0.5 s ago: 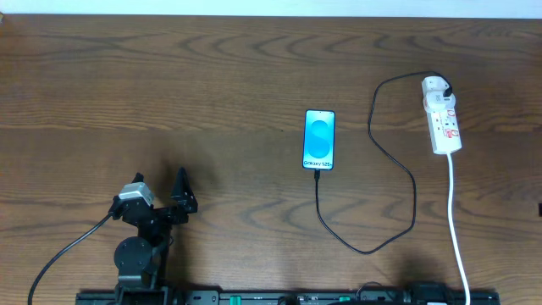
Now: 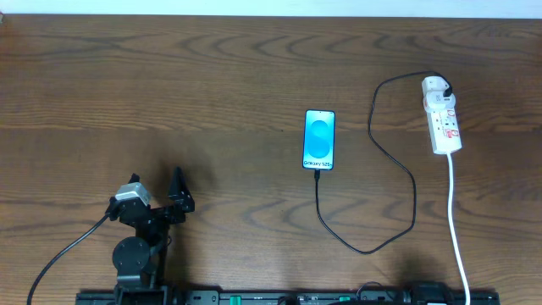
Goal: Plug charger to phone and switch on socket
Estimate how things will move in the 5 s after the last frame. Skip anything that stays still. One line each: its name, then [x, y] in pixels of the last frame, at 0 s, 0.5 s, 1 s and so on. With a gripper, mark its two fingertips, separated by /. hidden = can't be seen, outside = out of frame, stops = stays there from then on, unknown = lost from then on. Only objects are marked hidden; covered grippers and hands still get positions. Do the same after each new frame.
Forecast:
robot's right gripper: outside outside outside outside outside outside [529, 208]/outside [482, 158]/[529, 183] [469, 171]/[512, 189] [441, 159]/[484, 170] [418, 165]/[464, 172]

